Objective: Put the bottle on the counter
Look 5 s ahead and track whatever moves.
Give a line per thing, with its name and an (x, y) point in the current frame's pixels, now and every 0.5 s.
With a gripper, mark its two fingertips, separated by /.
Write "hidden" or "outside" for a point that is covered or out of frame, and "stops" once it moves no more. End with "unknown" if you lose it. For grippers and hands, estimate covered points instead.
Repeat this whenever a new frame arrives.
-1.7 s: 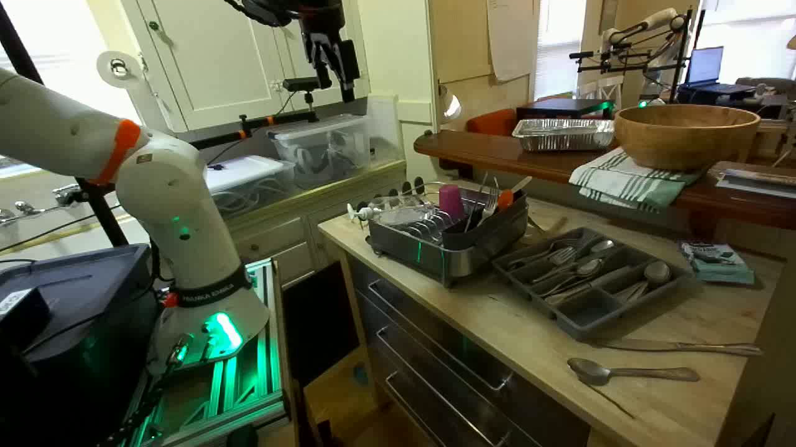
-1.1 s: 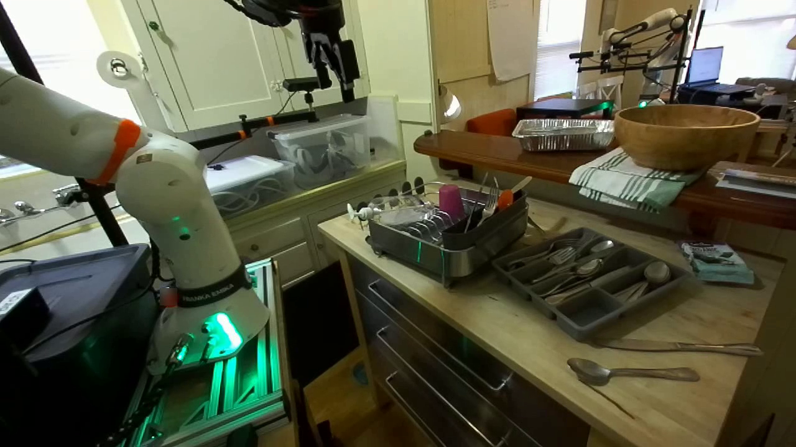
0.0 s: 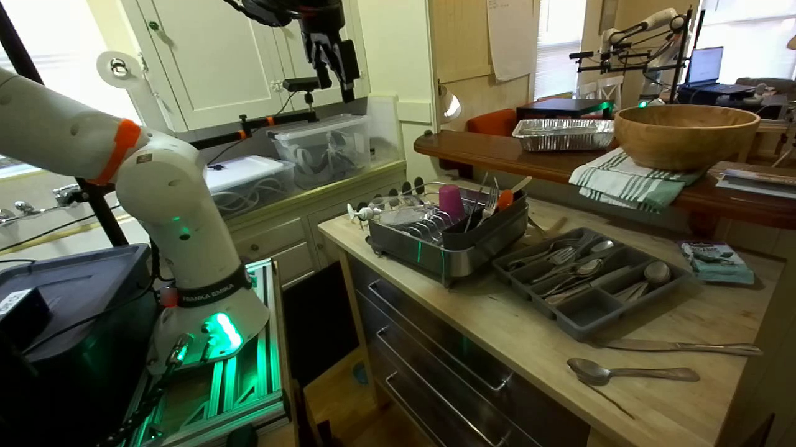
gripper: (350, 103)/(328, 91) (350, 103)/(328, 91) (350, 103)/(328, 91) (350, 103)/(328, 91) (350, 103)/(328, 91) (360, 123)/(340, 107) (379, 145)/(361, 125) (380, 150)/(362, 130) (375, 197)/(358, 176) (367, 209)/(353, 189) (374, 207)/(358, 188)

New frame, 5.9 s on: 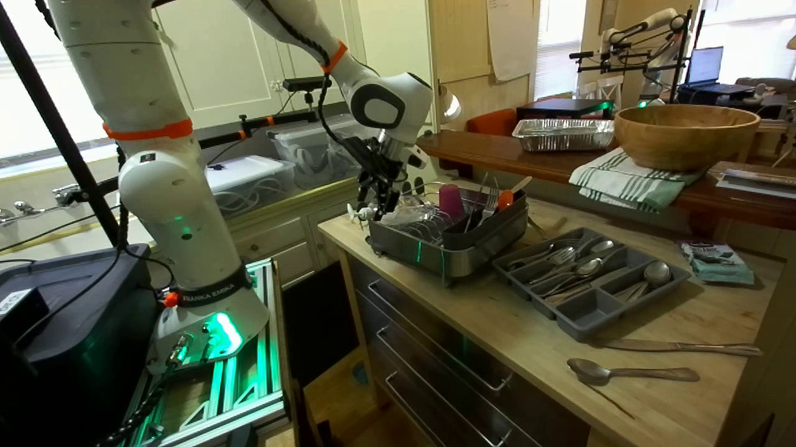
clear pump bottle: (398, 219) (398, 218) (398, 217) (397, 202) (390, 199) (382, 197) (374, 195) stops
gripper: (376, 220)/(361, 203) (371, 224)/(361, 213) (369, 221)/(362, 214) (372, 194)/(364, 188) (378, 170)/(367, 165) (381, 152)/(367, 151) (382, 149)/(358, 148) (388, 155)/(356, 152) (376, 151)/(342, 151) (376, 157)/(338, 164) (384, 154)/(347, 164)

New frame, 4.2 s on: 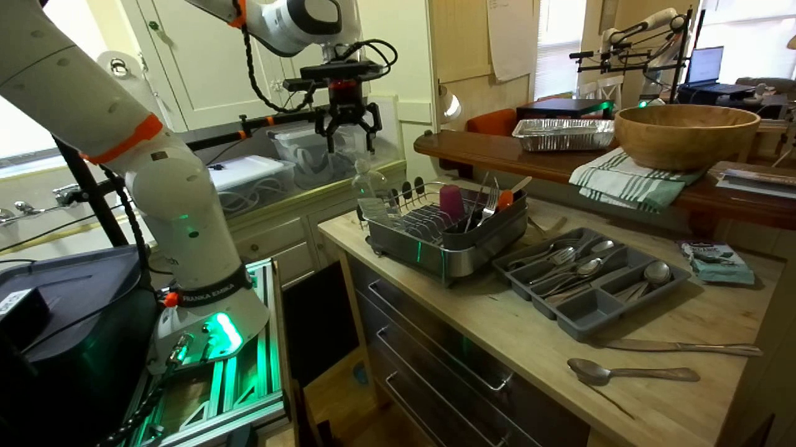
clear pump bottle: (373, 195) (373, 195) (373, 195) (373, 195) (373, 195) (374, 196) (382, 184) (393, 151) (383, 128) stops
gripper: (369, 151)/(334, 154) (380, 158)/(342, 166) (385, 153)/(350, 163) (379, 160)/(347, 173) (382, 156)/(354, 172) (377, 165)/(363, 173) (376, 161)/(365, 167) (388, 113)/(378, 121) (379, 81)/(368, 87) stops

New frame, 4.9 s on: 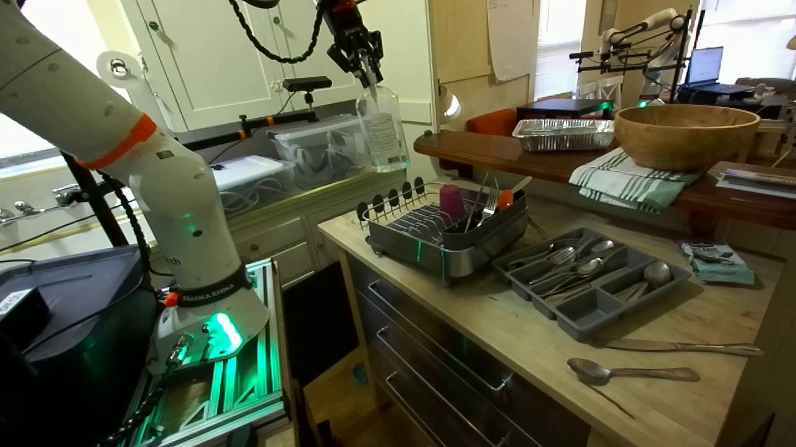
clear pump bottle: (382, 125) (382, 125) (387, 105) (406, 74) (413, 65) (415, 67) (424, 76) (423, 85) (420, 83) (420, 101) (421, 119)
gripper: (381, 81)/(370, 86) (381, 81)/(370, 86) (380, 70)/(371, 74) (401, 31)/(398, 34) (409, 24)/(410, 26) (411, 27)/(411, 29) (422, 37)/(424, 39) (424, 51)/(428, 51) (418, 50)/(423, 50) (420, 68)/(424, 69) (423, 93)/(428, 94)

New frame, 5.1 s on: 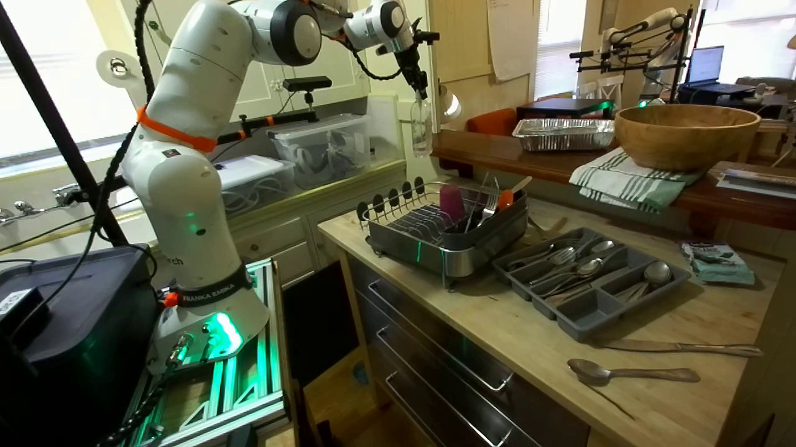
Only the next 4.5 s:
clear pump bottle: (422, 124) (420, 136) (418, 148) (417, 159) (417, 158) (417, 158) (419, 162) (422, 166) (422, 172) (421, 173)
gripper: (421, 96)/(426, 98) (417, 104)/(421, 106) (421, 118)/(424, 120) (419, 129)/(422, 132) (417, 129)/(419, 131) (417, 129)/(419, 131) (418, 132)/(420, 134) (423, 137)/(425, 138) (423, 140)/(425, 142) (419, 140)/(423, 145)

